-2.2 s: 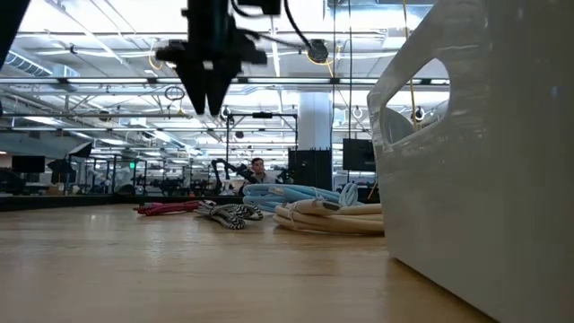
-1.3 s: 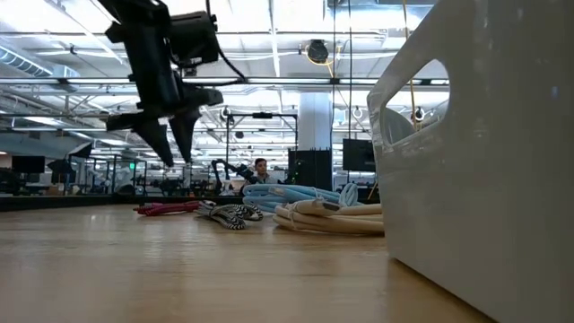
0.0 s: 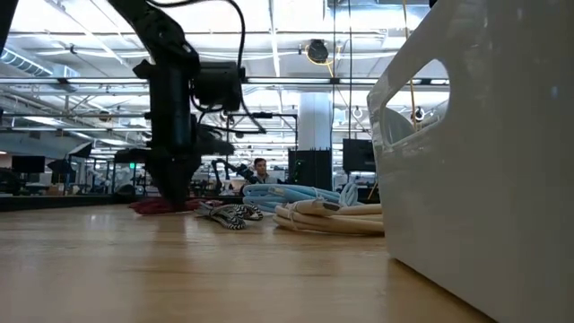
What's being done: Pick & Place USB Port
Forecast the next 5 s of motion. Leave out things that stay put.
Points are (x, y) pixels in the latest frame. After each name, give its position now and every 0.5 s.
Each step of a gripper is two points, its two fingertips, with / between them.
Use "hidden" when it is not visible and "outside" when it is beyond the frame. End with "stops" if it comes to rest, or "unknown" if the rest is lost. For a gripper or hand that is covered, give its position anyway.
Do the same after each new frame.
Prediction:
red braided cable bundle: (172, 206) (260, 32) (341, 22) (373, 69) (400, 26) (422, 4) hidden hidden hidden hidden hidden
robot's left gripper: (175, 209)/(177, 209) (272, 39)/(273, 37) (353, 3)/(354, 1) (390, 81)/(391, 79) outside outside outside outside (272, 54)/(282, 51) (255, 72)/(264, 71) (255, 58)/(264, 56)
robot's right gripper: outside outside (446, 1)/(451, 21) (443, 15)/(449, 33) (432, 36)/(440, 50) (430, 39)/(439, 54) (430, 39)/(439, 54) (439, 36)/(446, 53) (430, 39)/(437, 56) (421, 36)/(428, 53) (421, 36)/(428, 53)

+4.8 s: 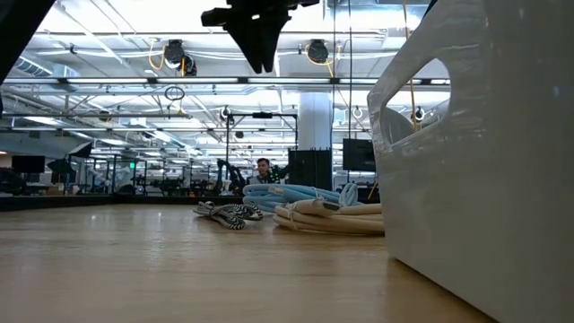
robot's left gripper: (255, 70)/(264, 70) outside (217, 49)/(225, 40) (207, 71)/(215, 64) (196, 76)/(202, 70) (193, 76)/(198, 70) stops
robot's right gripper: (421, 36)/(428, 53) (415, 27)/(419, 45) (387, 48)/(395, 64) (354, 156)/(367, 164) (311, 167)/(333, 181) (291, 172)/(315, 188) (293, 194)/(311, 205) (288, 206)/(308, 217) (303, 213)/(305, 214) (290, 139)/(291, 140) outside

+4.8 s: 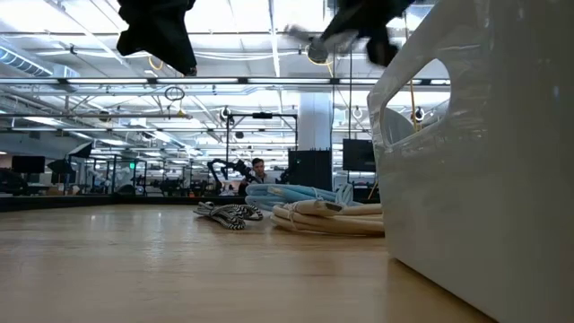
robot's left gripper: (190, 74)/(195, 68) (187, 72)/(194, 65) (177, 53)/(185, 44) (166, 40)/(174, 28) (165, 39)/(173, 27) (166, 39)/(174, 27) (169, 39)/(177, 28) (173, 43)/(180, 33) (177, 54)/(183, 46) (178, 61)/(183, 52) (184, 66)/(189, 59)
robot's right gripper: (323, 48)/(324, 50) outside outside outside outside outside outside (321, 6)/(332, 34) (335, 142)/(348, 156) (337, 170)/(353, 184) (345, 169)/(362, 185)

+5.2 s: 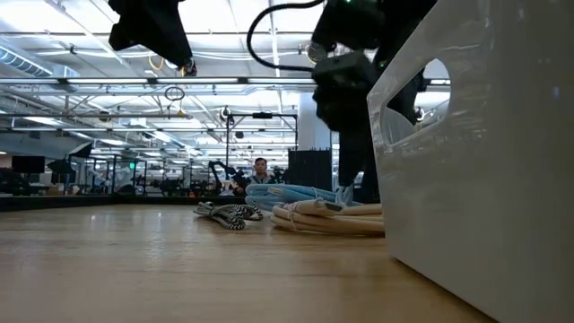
light blue cable coil: (296, 198) (296, 198) (292, 198) (288, 198) (259, 195) stops
bluish-white cable bundle: (344, 198) (336, 198) hidden hidden (335, 161) (381, 28) hidden hidden hidden hidden hidden
robot's left gripper: (186, 67)/(191, 60) (185, 67)/(190, 60) (184, 67)/(189, 60) (179, 70)/(184, 63) (180, 70)/(184, 63) (174, 74)/(178, 68) (176, 78)/(180, 72) (161, 90)/(164, 85) (160, 90)/(164, 85) (209, 77)/(213, 70) (236, 154)/(240, 147)
robot's right gripper: (339, 189)/(359, 205) (320, 198)/(341, 214) (315, 211)/(335, 223) (319, 231)/(335, 240) (302, 170)/(305, 173) (349, 40)/(350, 46) outside outside outside outside/(501, 65) (519, 57)/(498, 87)

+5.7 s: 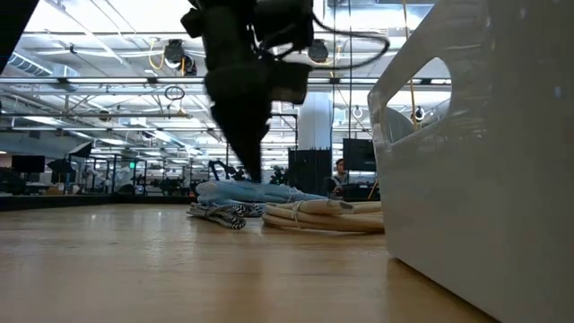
light blue cable coil: (259, 195) (269, 147) (279, 99) hidden hidden hidden hidden hidden hidden hidden hidden
robot's left gripper: (257, 180)/(257, 178) (245, 217)/(246, 216) (280, 148)/(284, 145) outside outside outside outside outside outside outside outside
robot's right gripper: (440, 29)/(445, 50) (438, 24)/(441, 46) (400, 7)/(404, 33) outside outside outside outside outside outside outside outside

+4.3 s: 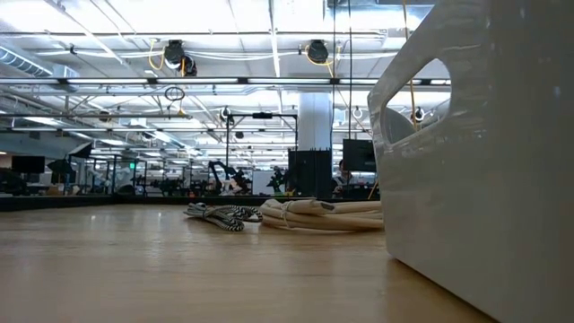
robot's left gripper: outside outside outside outside outside outside (212, 23)/(225, 5) (272, 135)/(288, 117) (256, 180)/(274, 174) (253, 184)/(282, 175) (257, 209)/(288, 201)
robot's right gripper: outside outside outside outside outside outside (540, 2)/(557, 25) (471, 12)/(488, 32) (451, 17)/(467, 37) (424, 11)/(439, 33) (420, 9)/(434, 32)

